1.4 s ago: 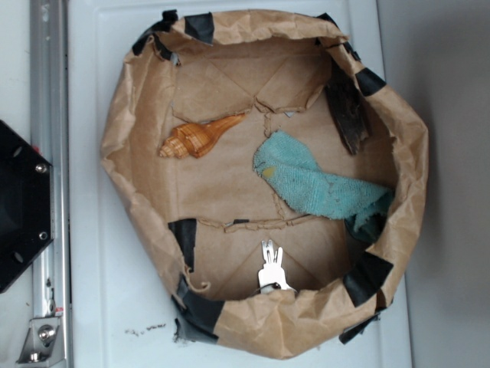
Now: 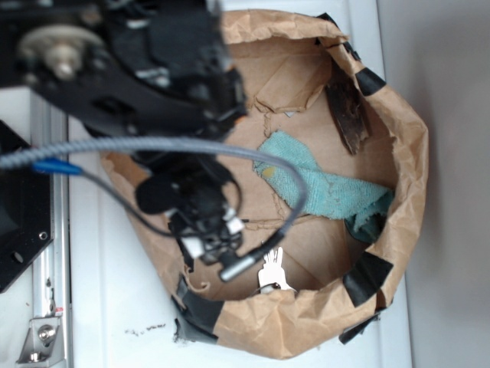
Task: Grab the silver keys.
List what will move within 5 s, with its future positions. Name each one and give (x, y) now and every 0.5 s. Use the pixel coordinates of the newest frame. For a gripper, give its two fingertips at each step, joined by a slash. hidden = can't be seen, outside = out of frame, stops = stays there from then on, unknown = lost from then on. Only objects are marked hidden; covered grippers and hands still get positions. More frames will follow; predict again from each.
silver keys: (273, 272) (273, 272) (273, 272) (273, 272) hidden hidden hidden hidden (304, 232) (234, 120) hidden
teal cloth: (325, 186) (325, 186) (325, 186) (325, 186) (325, 186) (325, 186) (325, 186) (325, 186) hidden (329, 167) (329, 167)
robot's right gripper: (161, 142)/(215, 218) (162, 144)/(211, 219) (208, 174)/(258, 236) (232, 190)/(280, 244) (218, 230)/(267, 285) (229, 257)/(278, 314) (236, 278)/(279, 334) (245, 290)/(263, 317) (280, 269)/(292, 285) (254, 108)/(270, 120) (215, 154)/(229, 170)

